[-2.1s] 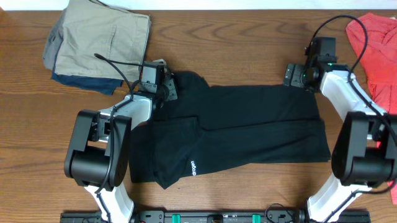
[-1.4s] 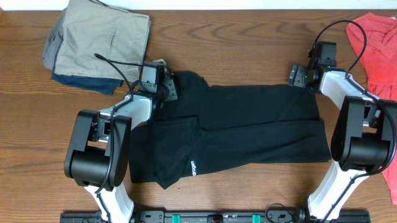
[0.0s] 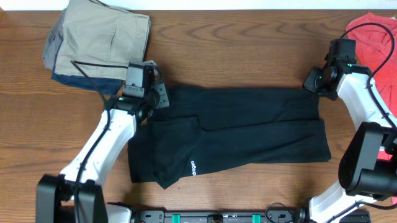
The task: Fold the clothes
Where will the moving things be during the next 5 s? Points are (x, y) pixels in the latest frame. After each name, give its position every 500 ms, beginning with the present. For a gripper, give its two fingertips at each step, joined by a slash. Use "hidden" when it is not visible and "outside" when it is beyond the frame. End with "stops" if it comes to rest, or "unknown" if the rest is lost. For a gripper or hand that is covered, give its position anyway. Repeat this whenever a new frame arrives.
black t-shirt: (223, 131) (224, 137) (225, 144) (225, 149) stops
robot's left gripper: (161, 94)/(161, 94) (155, 113)/(156, 113) (150, 139)/(150, 138) (147, 149)/(148, 149) (149, 165)/(150, 165) (148, 171)/(150, 171) (146, 171)/(159, 167) (171, 157)/(171, 156) (172, 155)/(173, 155) (166, 157)/(167, 157) (158, 155)/(159, 155)
robot's right gripper: (313, 87)/(313, 87) (313, 97)/(313, 97) (325, 105)/(325, 105) (329, 123)/(329, 123) (328, 133)/(328, 133) (330, 136)/(332, 138) (320, 123)/(334, 136) (298, 124)/(298, 124) (289, 139)/(290, 140) (287, 139)/(290, 141) (285, 145)/(287, 146)

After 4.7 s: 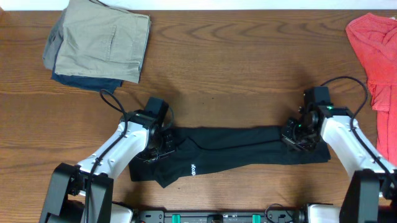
black t-shirt: (224, 149) (222, 148) (214, 148) (210, 148) stops
robot's left gripper: (166, 156)/(166, 156) (152, 155)/(153, 155) (140, 153)/(140, 153) (133, 151)/(133, 151) (132, 151)/(133, 151) (132, 151)/(133, 151) (132, 153)/(133, 152) (122, 158)/(146, 142) (119, 148)/(144, 132) stops
robot's right gripper: (284, 141)/(287, 142) (288, 145)/(289, 146) (289, 146)/(289, 146) (294, 139)/(294, 139) (277, 154)/(278, 154) (297, 156)/(298, 157) (313, 133)/(323, 141) (317, 128)/(340, 150) (311, 130)/(333, 152) (298, 130)/(316, 150) (290, 146)/(297, 154)

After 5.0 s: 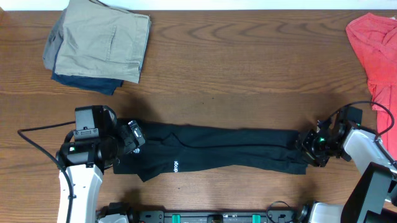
black t-shirt: (207, 148) (221, 147) (232, 144) (222, 143) (214, 145) (210, 146) stops
robot's right gripper: (290, 146)/(297, 154) (309, 151)/(309, 151) (330, 133)/(330, 133) (296, 118)/(296, 118) (268, 119)/(269, 119) (252, 124)/(253, 124) (241, 128)/(243, 129) (224, 128)/(249, 134) (229, 131)/(250, 130) (222, 151)/(242, 141) (225, 154)/(238, 146)

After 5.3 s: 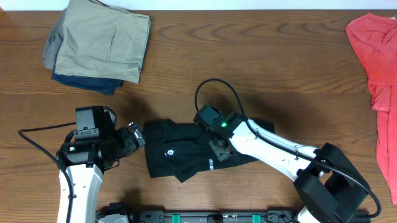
robot's right gripper: (225, 149)/(234, 144) (230, 146)/(230, 146) (229, 153)/(229, 153) (218, 162)/(229, 157) (237, 136)/(248, 134) (232, 134)/(233, 134) (224, 132)/(227, 132) (234, 137)/(238, 136) (219, 163)/(228, 160) (215, 154)/(240, 149) (256, 112)/(286, 116)

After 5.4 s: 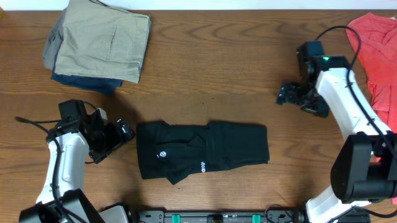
black t-shirt: (200, 149) (200, 149) (200, 149) (201, 149) (203, 148) (204, 148) (194, 147) (185, 144) (184, 141) (195, 140) (204, 143)
robot's left gripper: (112, 149)/(134, 133) (128, 151)/(148, 137) (139, 156)/(155, 141) (141, 161)/(157, 146) (154, 156)/(170, 144) (159, 153)/(160, 152) (147, 150)/(147, 150) (136, 138)/(136, 137) (159, 132)/(160, 132) (186, 131)/(187, 131) (206, 134)/(207, 134)
robot's right gripper: (284, 103)/(314, 113) (299, 102)/(328, 115) stops

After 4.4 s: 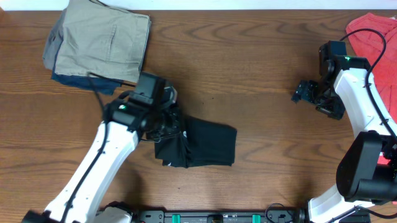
black t-shirt: (194, 140) (203, 142) (208, 144) (201, 143) (197, 142) (198, 142) (198, 142) (205, 144) (212, 146) stops
robot's left gripper: (182, 129)/(183, 129) (204, 133)/(205, 133) (210, 137)/(211, 137) (196, 137)/(196, 136) (169, 135)/(169, 135) (157, 133)/(158, 133) (176, 131)/(177, 131) (211, 140)/(212, 140) (227, 148)/(228, 148) (225, 146)/(238, 148) (212, 141)/(226, 143)

